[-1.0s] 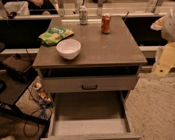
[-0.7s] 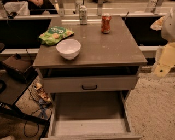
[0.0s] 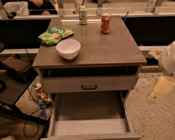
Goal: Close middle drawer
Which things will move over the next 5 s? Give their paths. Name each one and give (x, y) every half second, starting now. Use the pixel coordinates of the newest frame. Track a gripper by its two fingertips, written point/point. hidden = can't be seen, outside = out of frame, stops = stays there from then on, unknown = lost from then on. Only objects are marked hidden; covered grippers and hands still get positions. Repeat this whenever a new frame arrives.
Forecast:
robot gripper: (149, 52)/(149, 102) (149, 74)/(152, 128) (146, 104)/(150, 138) (142, 130)/(147, 139) (140, 139)/(143, 139) outside outside outside outside outside outside

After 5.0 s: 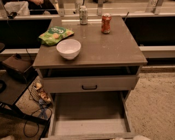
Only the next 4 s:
gray wooden drawer with black handle: (90, 117) (90, 113) (90, 111) (90, 108) (90, 104) (89, 99) (89, 94) (89, 94) (89, 93)
robot gripper: outside (101, 138)/(102, 139) (98, 135)/(98, 138) (98, 132)/(98, 135) (98, 126)/(98, 129) (97, 119)/(97, 122) (97, 112)/(97, 115) (96, 109)/(97, 112) (95, 105)/(95, 107)

